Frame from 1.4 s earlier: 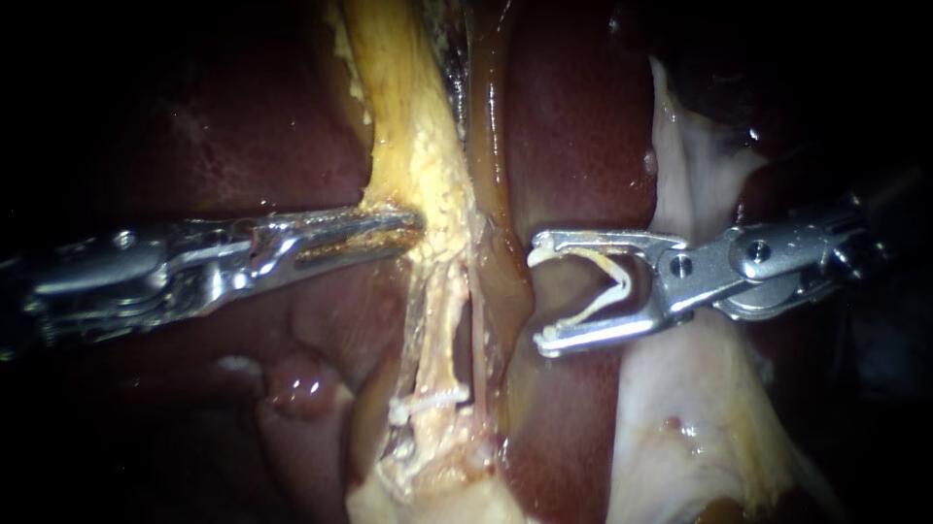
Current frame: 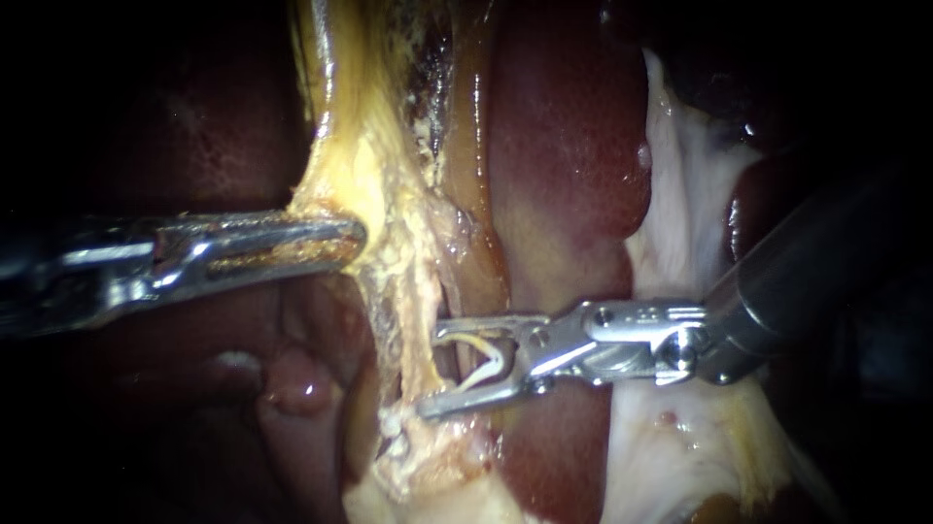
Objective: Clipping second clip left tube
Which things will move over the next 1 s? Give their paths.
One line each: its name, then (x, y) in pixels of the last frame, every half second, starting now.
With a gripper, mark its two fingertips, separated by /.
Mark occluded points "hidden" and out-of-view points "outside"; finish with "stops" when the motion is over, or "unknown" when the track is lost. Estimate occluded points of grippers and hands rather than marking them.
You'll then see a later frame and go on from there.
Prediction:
white surgical clip: (465, 367) (424, 404) (404, 411)
right gripper: (436, 327)/(420, 410) (403, 364)/(380, 451) (373, 396)/(362, 433)

